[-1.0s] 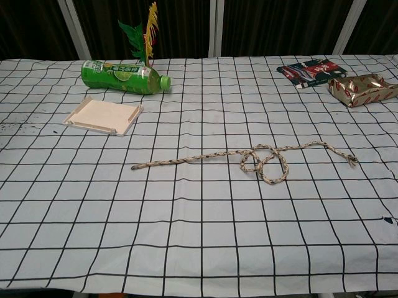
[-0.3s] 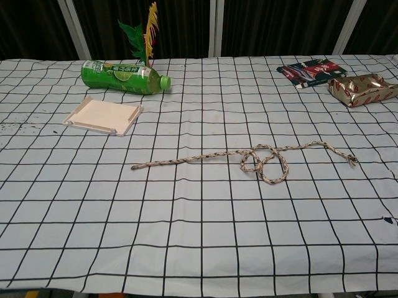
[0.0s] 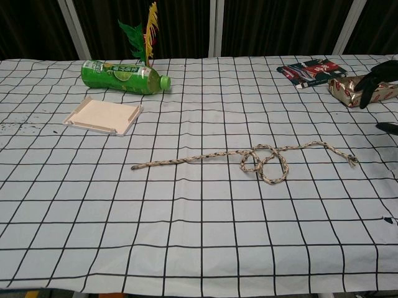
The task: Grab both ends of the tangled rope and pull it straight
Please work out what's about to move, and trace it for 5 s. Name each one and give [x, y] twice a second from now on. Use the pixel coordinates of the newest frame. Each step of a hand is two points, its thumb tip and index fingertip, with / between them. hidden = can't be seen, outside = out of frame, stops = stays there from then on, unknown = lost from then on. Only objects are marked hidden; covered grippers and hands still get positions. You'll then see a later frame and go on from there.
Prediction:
left robot hand: outside outside outside outside outside [57, 128]/[80, 93] [126, 149]/[131, 136] [155, 167]/[156, 156] [157, 164]/[158, 156] [158, 166]/[158, 161] [159, 162]/[157, 158]
right robot hand: [377, 125]/[363, 107] [315, 142]/[306, 132] [305, 149]/[298, 144] [303, 147]/[301, 144] [306, 137]/[303, 135] [305, 122]/[302, 120] [300, 122]/[297, 120] [298, 127]/[295, 125] stops

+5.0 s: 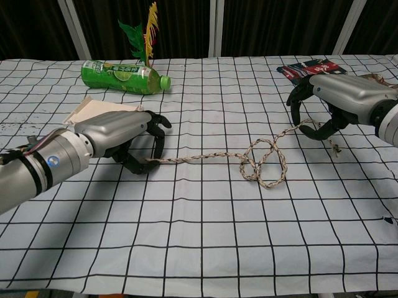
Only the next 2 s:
beige braided rope: [250, 155] [230, 141] [217, 133] [212, 140] [211, 147]
left robot hand: [159, 162]/[157, 158] [89, 134]/[87, 130] [46, 131]/[45, 127] [40, 142]/[38, 138] [42, 149]/[50, 127]
right robot hand: [300, 127]/[297, 125] [348, 117]/[345, 115] [371, 120]/[368, 117] [366, 132]/[363, 130] [362, 143]/[348, 125]

